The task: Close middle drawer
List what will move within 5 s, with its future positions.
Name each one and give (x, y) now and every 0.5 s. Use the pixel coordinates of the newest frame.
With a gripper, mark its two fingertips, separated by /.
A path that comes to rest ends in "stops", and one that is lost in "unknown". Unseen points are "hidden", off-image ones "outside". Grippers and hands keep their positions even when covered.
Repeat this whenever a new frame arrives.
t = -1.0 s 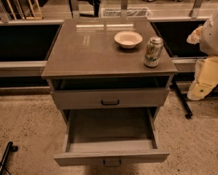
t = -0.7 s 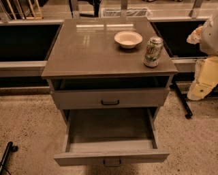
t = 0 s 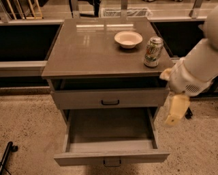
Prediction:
robot gripper: (161, 77)/(168, 124) (149, 101)/(156, 146) (148, 106)/(156, 150) (144, 110)/(153, 154) (134, 122)/(144, 165) (131, 127)/(139, 168) (134, 133)/(143, 173) (135, 147)/(140, 170) (135, 160)/(136, 164) (133, 163)/(134, 167) (131, 163)/(132, 167)

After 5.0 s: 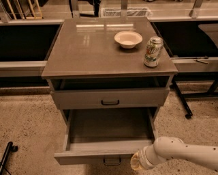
grey drawer with black handle: (111, 135) (111, 134) (111, 131) (111, 128) (111, 127) (111, 127) (111, 127) (111, 124) (110, 122) (110, 119) (110, 117)
robot gripper: (131, 163)/(132, 167) (131, 160)/(135, 169) (130, 149)/(142, 174) (130, 147)/(142, 174) (129, 152)/(133, 171) (130, 149)/(131, 156) (130, 143)/(131, 147) (128, 138)/(129, 142) (127, 134)/(127, 137) (127, 126)/(128, 142) (127, 120)/(130, 148)

